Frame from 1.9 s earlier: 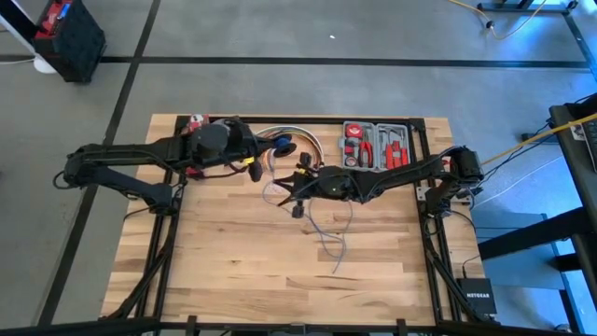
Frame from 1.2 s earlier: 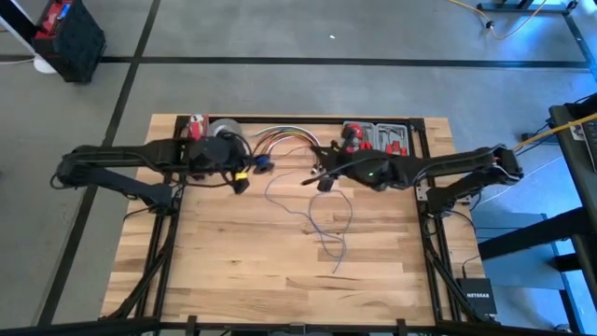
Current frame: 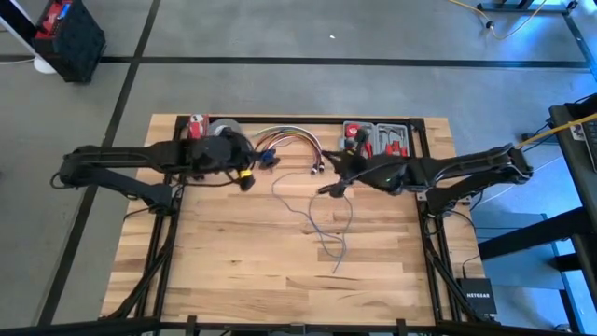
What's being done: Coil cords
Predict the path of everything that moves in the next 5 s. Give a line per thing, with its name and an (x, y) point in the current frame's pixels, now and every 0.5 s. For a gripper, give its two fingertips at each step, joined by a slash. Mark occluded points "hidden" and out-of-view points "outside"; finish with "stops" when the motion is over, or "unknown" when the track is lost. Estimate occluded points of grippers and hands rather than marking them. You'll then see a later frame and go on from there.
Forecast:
black wire spool: (268, 159) (271, 113) (271, 150) (270, 153) (269, 155) (268, 157) (268, 156) (277, 141) (275, 172) (274, 159) (276, 152)
robot's left gripper: (261, 155)/(261, 155) (264, 112)/(264, 112) (264, 146)/(264, 146) (261, 150)/(261, 150) (261, 150)/(261, 150) (261, 150)/(261, 150) (260, 156)/(260, 157) (269, 132)/(269, 132) (268, 169)/(268, 169) (270, 157)/(270, 157) (275, 142)/(275, 142)
robot's right gripper: (322, 152)/(322, 152) (308, 194)/(308, 194) (334, 169)/(336, 164) (321, 174)/(326, 164) (291, 184)/(293, 173) (287, 174)/(290, 164) (294, 158)/(294, 157) (286, 190)/(286, 189) (311, 164)/(312, 163) (288, 190)/(288, 190) (307, 198)/(307, 197)

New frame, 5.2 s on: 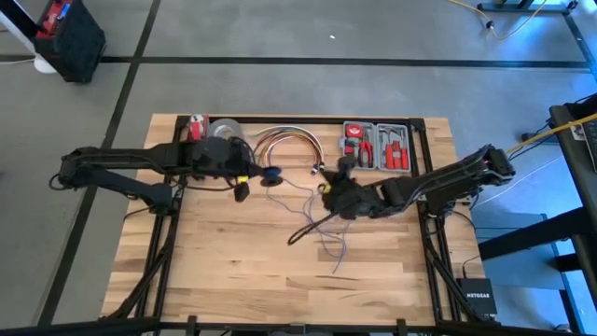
black wire spool: (271, 176) (261, 147) (267, 154) (271, 161) (272, 166) (271, 166) (271, 168) (271, 159) (270, 154) (265, 152) (265, 145)
robot's left gripper: (267, 169)/(267, 169) (259, 147)/(259, 147) (265, 119)/(265, 119) (264, 156)/(264, 156) (265, 162)/(265, 162) (265, 162)/(265, 162) (265, 163)/(265, 163) (259, 154)/(259, 154) (265, 155)/(265, 155) (258, 154)/(258, 155) (259, 138)/(259, 138)
robot's right gripper: (321, 175)/(321, 174) (309, 175)/(309, 175) (310, 196)/(310, 196) (336, 194)/(338, 184) (298, 189)/(302, 177) (276, 183)/(281, 171) (278, 173)/(279, 172) (282, 181)/(282, 180) (320, 169)/(320, 168) (294, 184)/(294, 184) (304, 195)/(304, 195)

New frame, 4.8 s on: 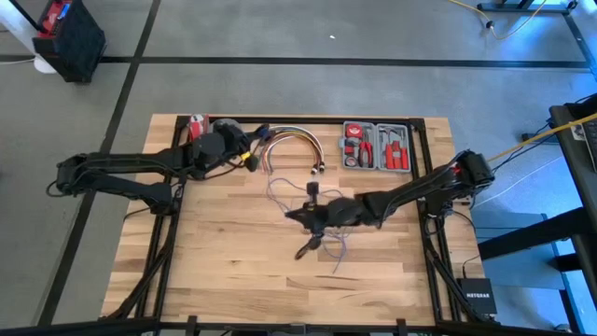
black wire spool: (264, 133) (265, 160) (258, 157) (271, 141) (256, 167) (244, 159) (248, 132) (254, 141) (264, 154) stops
robot's left gripper: (257, 133)/(257, 133) (258, 158)/(258, 158) (253, 154)/(253, 154) (262, 138)/(262, 138) (250, 164)/(250, 164) (242, 159)/(242, 159) (241, 132)/(241, 132) (248, 139)/(248, 139) (256, 152)/(256, 153) stops
robot's right gripper: (285, 214)/(285, 214) (334, 162)/(335, 162) (300, 173)/(300, 172) (303, 199)/(303, 198) (340, 159)/(341, 158) (337, 148)/(338, 148) (326, 218)/(326, 218) (339, 208)/(341, 200) (329, 218)/(331, 206) (346, 234)/(347, 222) (300, 199)/(303, 186)

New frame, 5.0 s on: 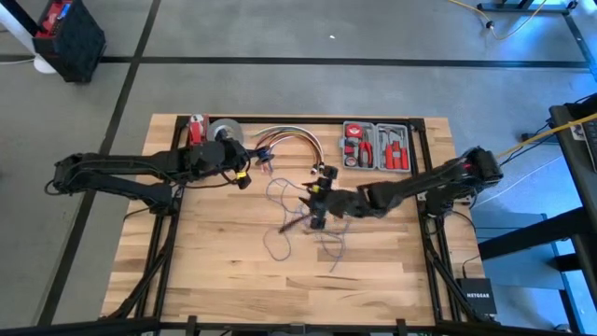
black wire spool: (264, 155) (268, 163) (271, 169) (273, 173) (273, 174) (273, 174) (272, 174) (272, 175) (271, 175) (269, 157) (277, 172)
robot's left gripper: (256, 152)/(256, 153) (256, 156)/(256, 156) (266, 169)/(266, 169) (266, 170)/(266, 170) (266, 170)/(266, 170) (266, 170)/(266, 170) (266, 170)/(266, 170) (266, 170)/(266, 170) (265, 172)/(265, 172) (264, 171)/(264, 171) (269, 163)/(269, 163)
robot's right gripper: (300, 199)/(303, 186) (294, 198)/(297, 187) (280, 193)/(283, 181) (277, 188)/(280, 176) (276, 185)/(278, 178) (276, 182)/(277, 179) (276, 181)/(276, 181) (277, 181)/(277, 180) (282, 174)/(282, 174) (285, 172)/(285, 172) (304, 182)/(304, 182)

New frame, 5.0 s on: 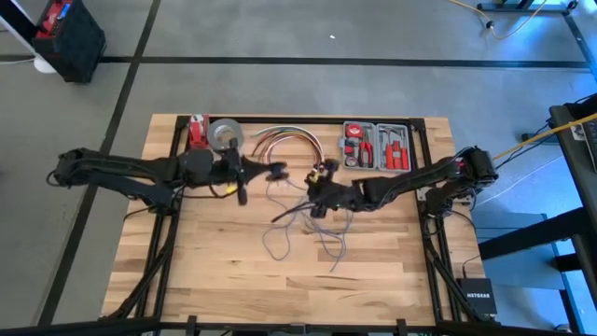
black wire spool: (277, 172) (274, 181) (274, 181) (274, 182) (270, 179) (265, 157) (266, 146) (259, 142) (253, 140) (248, 149) (243, 157)
robot's left gripper: (269, 163)/(269, 163) (267, 176)/(267, 176) (267, 177)/(267, 177) (267, 177)/(267, 177) (264, 181)/(264, 181) (255, 147)/(256, 147) (262, 153)/(262, 153) (245, 158)/(245, 158) (245, 136)/(245, 136) (247, 168)/(247, 168) (240, 162)/(240, 162)
robot's right gripper: (304, 182)/(304, 182) (292, 194)/(292, 190) (284, 206)/(285, 196) (285, 210)/(285, 201) (293, 188)/(293, 188) (291, 211)/(291, 211) (313, 204)/(313, 204) (314, 197)/(314, 197) (307, 238)/(307, 238) (340, 198)/(340, 198) (351, 178)/(351, 178)

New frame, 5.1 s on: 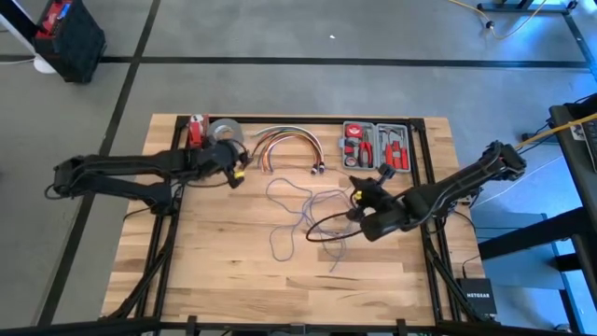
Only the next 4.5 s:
black wire spool: (242, 159) (240, 140) (246, 145) (254, 157) (259, 170) (253, 188) (248, 194) stops
robot's left gripper: (238, 158)/(239, 158) (234, 138)/(234, 138) (239, 140)/(239, 140) (253, 155)/(253, 156) (253, 170)/(253, 171) (249, 189)/(249, 190) (248, 194)/(249, 202) (260, 189)/(260, 192) (244, 170)/(244, 172) (238, 174)/(238, 176)
robot's right gripper: (351, 178)/(351, 178) (322, 225)/(322, 225) (343, 226)/(343, 226) (341, 224)/(343, 216) (337, 215)/(340, 207) (339, 226)/(341, 217) (340, 230)/(341, 221) (338, 209)/(339, 200) (361, 177)/(361, 176) (378, 174)/(378, 171)

